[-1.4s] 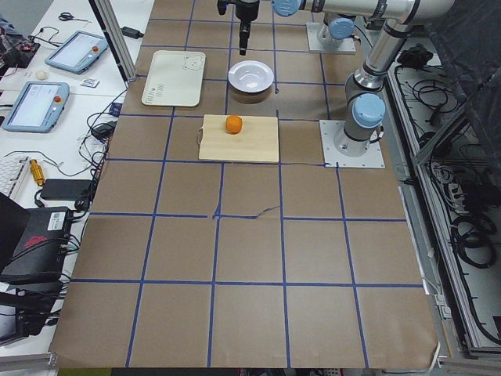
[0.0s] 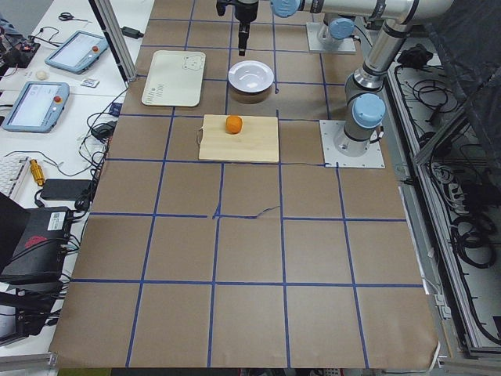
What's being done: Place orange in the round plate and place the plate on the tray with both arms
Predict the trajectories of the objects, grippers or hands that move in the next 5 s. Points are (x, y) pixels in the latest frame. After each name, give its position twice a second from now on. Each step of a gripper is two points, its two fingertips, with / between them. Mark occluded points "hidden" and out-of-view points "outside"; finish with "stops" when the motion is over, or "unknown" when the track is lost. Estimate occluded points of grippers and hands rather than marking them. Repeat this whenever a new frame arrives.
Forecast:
orange: (233, 125) (233, 125) (233, 125) (233, 125) (233, 125) (233, 125) (235, 125) (237, 120) (241, 99) (245, 79) (249, 63)
robot's left gripper: (242, 56)/(244, 42) (243, 58)/(245, 43) (242, 77)/(240, 63) (233, 111)/(228, 98) (231, 123)/(227, 110) (232, 130)/(232, 117) (236, 134)/(238, 122) (236, 134)/(237, 123) (235, 122)/(236, 111) (238, 94)/(239, 82) (252, 71)/(251, 61)

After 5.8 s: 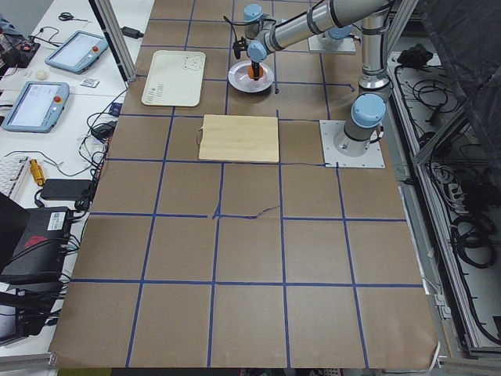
orange: (255, 71) (254, 71) (253, 71) (252, 70) (252, 70) (252, 70) (252, 70) (252, 70) (251, 71) (246, 75) (241, 79)
robot's left gripper: (258, 81)/(256, 71) (253, 74)/(251, 61) (250, 53)/(247, 40) (246, 57)/(244, 42) (238, 61)/(237, 45) stops
robot's right gripper: outside outside (237, 18)/(240, 12) (230, 38)/(232, 35) (231, 57)/(231, 56) (236, 70)/(234, 68) (238, 74)/(236, 72) (240, 75)/(238, 73) (241, 77)/(239, 75) (240, 77)/(239, 76) (235, 70)/(235, 70)

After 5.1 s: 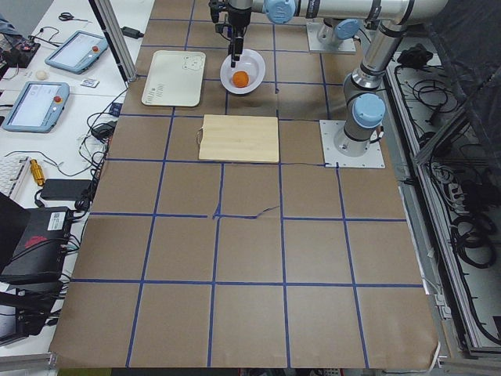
orange: (240, 79) (228, 69) (212, 59) (194, 50) (185, 58) (180, 66) (179, 70) (179, 74) stops
white round plate: (243, 71) (235, 64) (216, 55) (196, 46) (187, 54) (183, 61) (182, 66) (182, 70) stops
robot's right gripper: (234, 69)/(234, 69) (228, 63)/(228, 63) (212, 47)/(211, 47) (189, 42)/(188, 43) (178, 52)/(178, 52) (178, 61)/(177, 61) (178, 66)/(178, 66) (176, 67)/(176, 67) (176, 67)/(175, 67) (175, 62)/(173, 61) (178, 44)/(178, 42)

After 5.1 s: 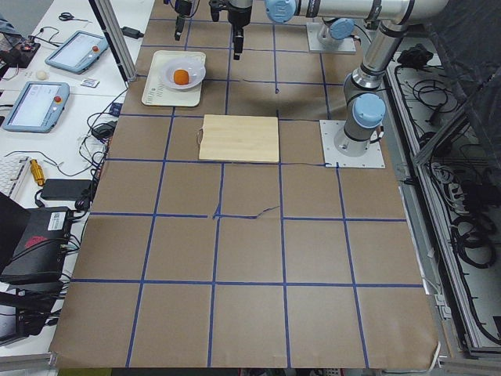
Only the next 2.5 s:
robot's right gripper: (180, 42)/(180, 39) (209, 21)/(210, 15) (230, 7)/outside (240, 0)/outside stops

